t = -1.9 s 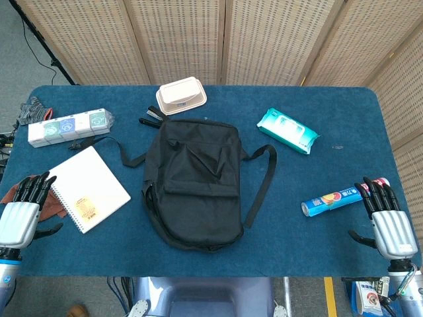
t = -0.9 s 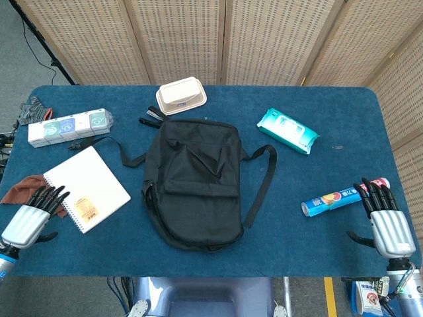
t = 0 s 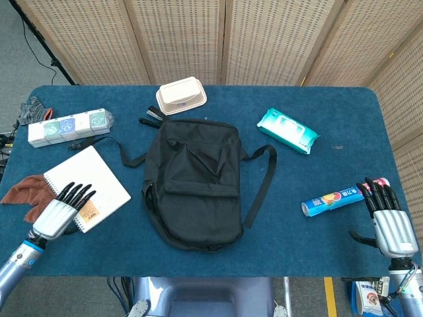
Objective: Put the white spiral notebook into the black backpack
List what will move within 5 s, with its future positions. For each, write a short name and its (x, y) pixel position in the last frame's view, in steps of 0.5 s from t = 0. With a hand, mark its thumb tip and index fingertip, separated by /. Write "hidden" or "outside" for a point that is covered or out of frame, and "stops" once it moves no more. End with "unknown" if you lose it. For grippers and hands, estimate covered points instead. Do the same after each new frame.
white spiral notebook: (87, 188) (87, 188) (88, 187) (91, 181) (95, 172) (100, 163) (102, 158) stops
left robot hand: (80, 228)/(94, 192) (81, 225)/(97, 189) (82, 222)/(98, 187) (84, 214)/(98, 185) (89, 203)/(103, 179) (97, 191)/(109, 171) (101, 183)/(109, 170) (100, 175)/(106, 163) (99, 169)/(106, 159) stops
right robot hand: (350, 232)/(357, 184) (350, 232)/(357, 184) (349, 233)/(357, 184) (349, 233)/(356, 185) (349, 234)/(355, 185) (348, 234)/(355, 186) (345, 236)/(349, 188) (331, 242)/(326, 194) (301, 246)/(290, 201) (261, 249)/(246, 210) (238, 258)/(218, 221)

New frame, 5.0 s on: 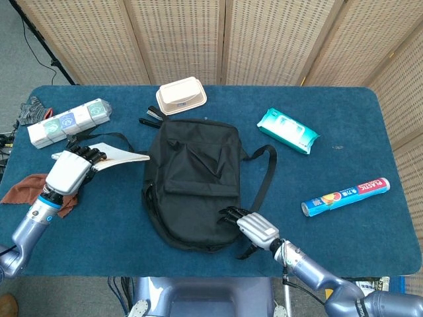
white spiral notebook: (100, 157) (100, 158) (99, 159) (98, 160) (95, 162) (90, 168) (96, 180) (122, 213) (158, 237) (188, 240) (199, 243)
black backpack: (194, 184) (194, 184) (193, 184) (193, 185) (194, 188) (195, 189) (200, 190) (202, 190) (202, 190) (203, 189) (206, 188)
left robot hand: (99, 168)/(106, 156) (99, 168)/(105, 158) (97, 169)/(105, 158) (95, 170)/(102, 158) (91, 173)/(97, 162) (81, 178)/(88, 165) (78, 197)/(88, 182) (96, 223)/(109, 219) (114, 226)/(144, 247) (133, 218)/(181, 253) (144, 225)/(197, 259)
right robot hand: (238, 258)/(218, 221) (227, 246)/(210, 216) (221, 237)/(207, 213) (220, 231)/(213, 214) (221, 224)/(213, 209) (234, 206)/(226, 188) (245, 196)/(237, 177) (247, 195)/(238, 175) stops

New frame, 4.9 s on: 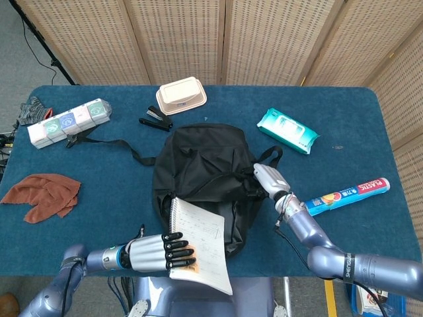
white spiral notebook: (198, 244) (204, 238) (207, 240) (210, 221) (211, 201) (209, 190) (205, 186) (200, 189) (200, 190) hidden hidden
left robot hand: (143, 225)/(196, 260) (145, 225)/(201, 256) (149, 228)/(204, 259) (147, 217)/(208, 237) (143, 208)/(206, 218) (138, 202)/(201, 205) (134, 201)/(203, 200) (134, 206)/(210, 210) (156, 223)/(184, 209) (135, 196)/(142, 169) (101, 194)/(96, 156)
right robot hand: (249, 193)/(241, 174) (247, 195)/(239, 176) (245, 195)/(238, 174) (243, 201)/(235, 181) (243, 203)/(235, 182) (243, 204)/(235, 184) (244, 203)/(236, 184) (247, 200)/(239, 184) (248, 200)/(240, 187) (236, 220)/(226, 195) (279, 218)/(273, 182)

